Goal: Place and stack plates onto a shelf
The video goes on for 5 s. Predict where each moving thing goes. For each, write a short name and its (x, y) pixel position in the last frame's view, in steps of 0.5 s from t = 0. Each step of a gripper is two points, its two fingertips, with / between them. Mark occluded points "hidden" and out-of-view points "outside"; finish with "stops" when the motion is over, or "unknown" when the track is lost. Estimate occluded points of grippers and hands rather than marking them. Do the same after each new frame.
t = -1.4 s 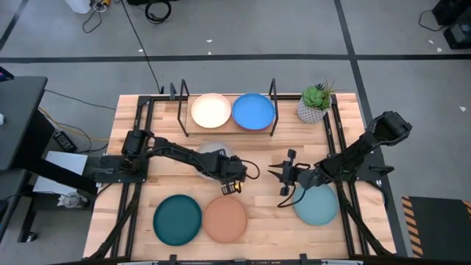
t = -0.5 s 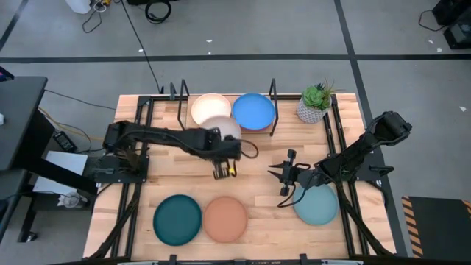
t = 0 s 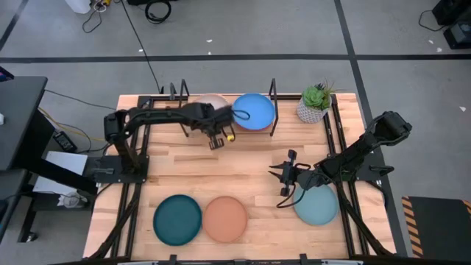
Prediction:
dark teal plate: (177, 219) (177, 219) (177, 219) (177, 219) (177, 219) (177, 219) (177, 219) (177, 219) (177, 219) (173, 217) (172, 209)
robot's left gripper: (216, 128)/(216, 129) (217, 123)/(217, 124) (215, 120)/(217, 124) (214, 118)/(216, 123) (214, 124)/(216, 129) (200, 180)/(203, 185) (185, 193)/(187, 199) (203, 222)/(205, 224) (195, 230)/(202, 236) (188, 233)/(194, 237) (184, 229)/(184, 229)
robot's right gripper: (268, 171)/(269, 167) (269, 171)/(269, 167) (269, 171)/(269, 167) (269, 171)/(269, 167) (268, 171)/(269, 167) (264, 163)/(265, 159) (257, 157)/(258, 153) (257, 156)/(257, 152) stops

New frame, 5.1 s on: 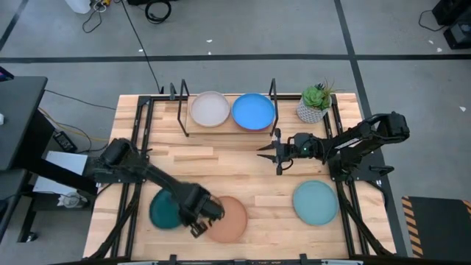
dark teal plate: (172, 207) (201, 165) (230, 124) (247, 110) (255, 110) stops
robot's left gripper: (183, 224)/(183, 224) (197, 184)/(197, 184) (216, 141)/(216, 141) (225, 122)/(225, 122) (234, 112)/(233, 112) (235, 110)/(232, 111) (236, 121)/(232, 126) (220, 178)/(218, 185) (209, 212)/(207, 218) (208, 227)/(204, 232) (206, 228)/(205, 229)
robot's right gripper: (256, 154)/(256, 150) (262, 172)/(261, 168) (268, 178)/(268, 174) (271, 180)/(271, 176) (272, 179)/(272, 175) (272, 177)/(273, 173) (273, 177)/(273, 173) (271, 162)/(273, 159) (266, 157)/(267, 153) (261, 153)/(262, 150) (260, 153)/(260, 149)

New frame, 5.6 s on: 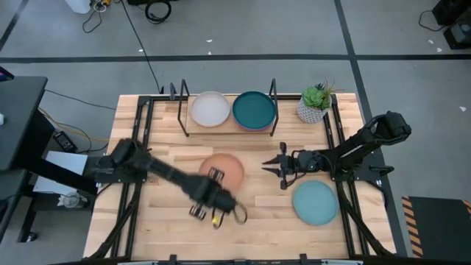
salmon plate: (222, 174) (216, 119) (212, 104) (210, 107) stops
robot's left gripper: (210, 193)/(210, 193) (213, 135)/(213, 135) (212, 121)/(212, 121) (212, 123)/(213, 126) (208, 122)/(210, 127) (218, 139)/(219, 143) (243, 168)/(242, 173) (233, 186)/(232, 189) (224, 181)/(224, 185) (221, 180)/(221, 183) (218, 185)/(217, 188)
robot's right gripper: (261, 167)/(261, 163) (268, 178)/(269, 174) (273, 181)/(273, 177) (272, 179)/(273, 175) (270, 173)/(271, 169) (266, 167)/(267, 163) (265, 166)/(265, 163) (264, 181)/(264, 177) (293, 189)/(292, 182) (304, 186)/(303, 179) (305, 185)/(305, 183)

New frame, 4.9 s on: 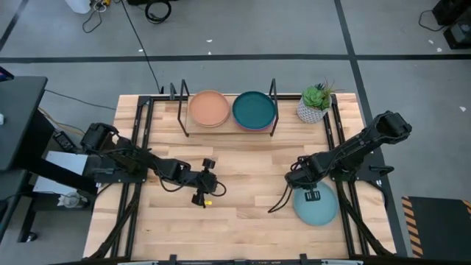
light blue plate: (316, 202) (291, 197) (270, 188) (269, 187) (266, 184) (262, 180) (246, 152) (223, 117) (209, 106) stops
robot's left gripper: (218, 183)/(217, 186) (224, 189)/(223, 192) (236, 184)/(233, 190) (248, 178)/(245, 183) (258, 183)/(254, 187) (253, 190)/(252, 191) (236, 162)/(235, 164) (220, 123)/(220, 125) (208, 116)/(208, 119) (211, 123)/(211, 130) (218, 113)/(220, 120)
robot's right gripper: (305, 185)/(305, 182) (296, 178)/(296, 178) (277, 172)/(277, 171) (277, 170)/(277, 170) (276, 170)/(276, 170) (274, 169)/(275, 167) (272, 151)/(274, 147) (269, 163)/(270, 158) (270, 166)/(271, 161) stops

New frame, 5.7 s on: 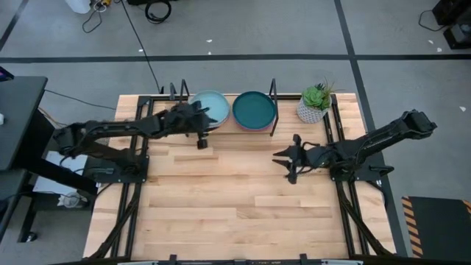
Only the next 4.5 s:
robot's left gripper: (219, 122)/(220, 127) (206, 135)/(206, 138) (190, 141)/(191, 144) (182, 146)/(182, 147) stops
robot's right gripper: (271, 160)/(272, 156) (283, 147)/(284, 143) (287, 145)/(288, 141) (290, 145)/(291, 141) (289, 148)/(290, 145) stops

